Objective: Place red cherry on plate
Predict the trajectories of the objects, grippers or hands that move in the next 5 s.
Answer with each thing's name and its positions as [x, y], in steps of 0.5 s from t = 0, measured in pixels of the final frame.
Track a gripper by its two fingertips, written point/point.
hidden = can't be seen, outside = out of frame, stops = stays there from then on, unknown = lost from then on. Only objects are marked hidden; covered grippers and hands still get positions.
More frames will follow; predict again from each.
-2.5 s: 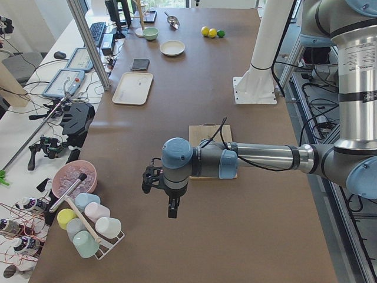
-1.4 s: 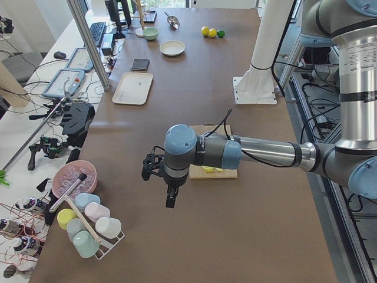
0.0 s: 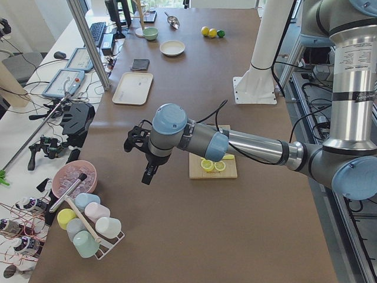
cream round plate: [172, 48] [172, 48] [172, 48] [172, 48] [172, 48] [173, 55] [173, 63] [174, 72] [178, 78] [182, 85] [186, 91]
robot's left gripper: [147, 181]/[157, 161] [148, 180]/[158, 161] [149, 180]/[158, 161] [148, 180]/[158, 161] [148, 180]/[158, 161] [148, 180]/[158, 161] [148, 180]/[158, 160] [148, 179]/[158, 160] [147, 179]/[157, 160] [147, 179]/[157, 159] [152, 163]/[161, 144]
robot's right gripper: [185, 9]/[184, 5] [182, 28]/[182, 24] [181, 35]/[182, 32] [176, 41]/[177, 39] [175, 44]/[176, 42] [175, 43]/[175, 43] [173, 45]/[173, 45] [179, 65]/[179, 64] [189, 78]/[189, 78] [189, 81]/[191, 79] [180, 67]/[184, 63]

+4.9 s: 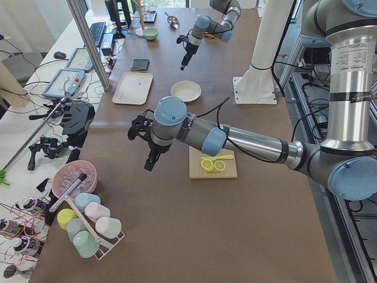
pair of dark red cherries: hidden hidden [207, 141] [207, 141] [207, 141] [207, 141] [208, 142] [208, 143] [205, 133] [199, 118] [192, 103]
robot's left gripper: [150, 167]/[159, 149] [167, 148]/[173, 130] [181, 142]/[184, 127] [191, 138]/[192, 126] [199, 142]/[199, 133] [202, 144]/[202, 138] [203, 145]/[203, 140] [203, 144]/[204, 142] [201, 135]/[201, 134] [192, 112]/[192, 110] [182, 91]/[182, 90]
robot's right gripper: [182, 70]/[185, 66] [175, 50]/[178, 45] [174, 32]/[175, 27] [176, 22]/[177, 16] [177, 21]/[177, 15] [177, 21]/[177, 15] [177, 21]/[177, 15] [177, 21]/[177, 15] [177, 20]/[177, 15] [176, 18]/[177, 13] [179, 17]/[180, 12]

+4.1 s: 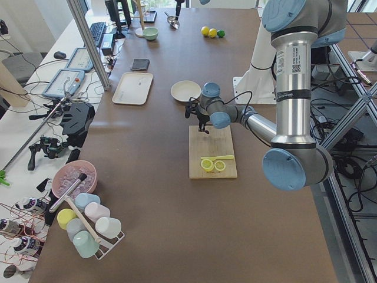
pair of dark red cherries: [204, 131] [197, 115] [190, 100] [185, 90] [186, 94] [186, 94] [186, 94] hidden [186, 94] stops
robot's left gripper: [200, 131]/[200, 130] [189, 106]/[189, 104] [182, 90]/[182, 88] [183, 87]/[182, 82] [181, 89]/[180, 77] [163, 97]/[165, 86] [147, 130]/[156, 118] [154, 175]/[161, 157] [170, 200]/[175, 180] [176, 206]/[180, 185] [175, 207]/[179, 185]
robot's right gripper: [177, 20]/[177, 15] [177, 18]/[177, 12] [180, 18]/[180, 12] [183, 18]/[184, 12] [184, 17]/[186, 12] [187, 8]/[187, 2] [192, 2]/outside stops

